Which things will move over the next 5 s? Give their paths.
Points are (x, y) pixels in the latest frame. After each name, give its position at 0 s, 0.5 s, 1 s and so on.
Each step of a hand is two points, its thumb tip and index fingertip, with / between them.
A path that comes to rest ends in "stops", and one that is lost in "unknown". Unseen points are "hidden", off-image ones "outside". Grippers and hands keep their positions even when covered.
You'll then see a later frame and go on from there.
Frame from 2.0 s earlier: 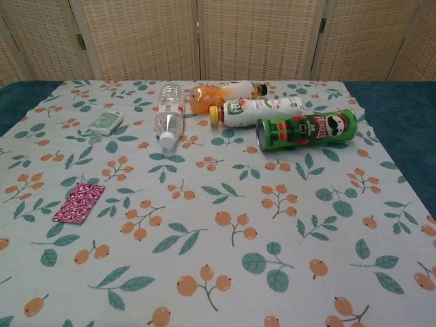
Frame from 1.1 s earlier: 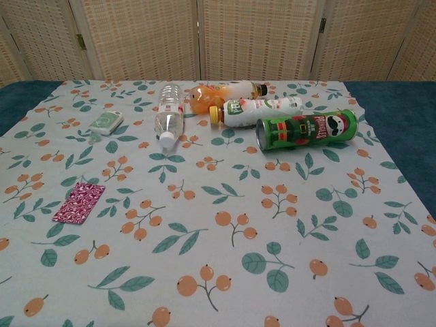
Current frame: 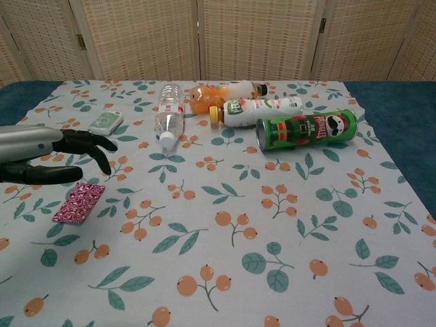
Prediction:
pink patterned playing card: (79, 202) (79, 202) (79, 202) (72, 201) (40, 201) (25, 200) stops
pink patterned playing card: (79, 202) (79, 202) (79, 202) (76, 201) (64, 199) (59, 198) (59, 198) (59, 198) (59, 198) (67, 193) (78, 185)
robot hand: (80, 174)/(109, 173) (95, 193)/(107, 188) (87, 202)/(95, 197) (79, 206)/(85, 200) (46, 203)/(50, 200) (42, 198)/(46, 194) (54, 206)/(67, 187) (38, 225)/(70, 180) (37, 219)/(67, 176) (44, 209)/(70, 168) (58, 196)/(83, 156)

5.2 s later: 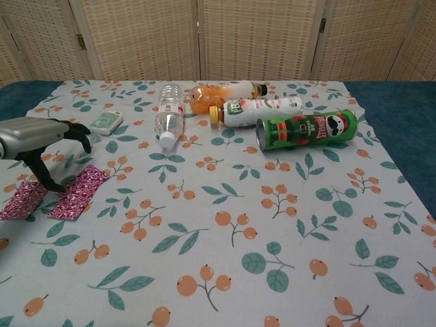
pink patterned playing card: (82, 183) (82, 183) (82, 183) (82, 183) (82, 183) (82, 183) (82, 183) (83, 178) (84, 173) (83, 169) (82, 167)
robot hand: (64, 190)/(89, 152) (82, 183)/(92, 166) (89, 175)/(88, 182) (88, 175)/(84, 177) (87, 162)/(80, 161) (101, 176)/(96, 166) (86, 198)/(98, 157) (81, 195)/(96, 154) (83, 187)/(97, 148) (92, 177)/(103, 137) (100, 168)/(110, 128)

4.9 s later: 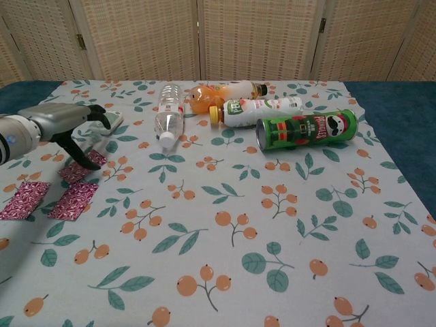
pink patterned playing card: (82, 167) (82, 167) (68, 168) stops
pink patterned playing card: (74, 200) (74, 200) (74, 200) (74, 200) (74, 200) (74, 200) (74, 200) (74, 201) (67, 196) (45, 190) (22, 193)
robot hand: (99, 168)/(109, 128) (107, 166)/(114, 128) (87, 161)/(91, 125) (78, 177)/(93, 137) (69, 204)/(96, 159) (64, 219)/(92, 175) (65, 223)/(91, 180) (65, 224)/(89, 182) (53, 217)/(81, 177) (30, 210)/(58, 170) (10, 213)/(35, 173)

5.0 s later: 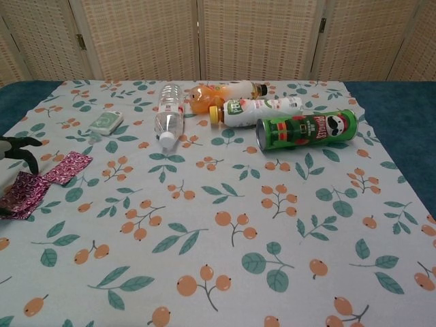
pink patterned playing card: (68, 168) (68, 168) (68, 168) (68, 168) (68, 168) (68, 168) (68, 168) (69, 169) (71, 169) (78, 162) (45, 165)
robot hand: (10, 213)/(35, 173) (11, 217)/(37, 176) (13, 218)/(40, 176) (20, 212)/(47, 169) (46, 186)/(73, 145) (58, 187)/(83, 149) (59, 189)/(84, 153) (58, 189)/(82, 154) (58, 188)/(81, 154) (63, 179)/(85, 146) (31, 185)/(53, 147)

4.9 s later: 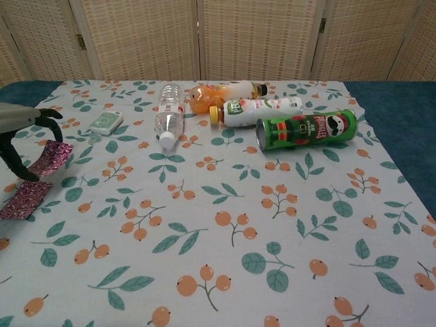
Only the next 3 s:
pink patterned playing card: (51, 159) (18, 189) (29, 196) (29, 196) (29, 199) stops
robot hand: (37, 179)/(60, 142) (3, 210)/(25, 168) (16, 217)/(37, 176) (16, 218)/(37, 176) (13, 220)/(38, 177) (12, 200)/(36, 151) outside

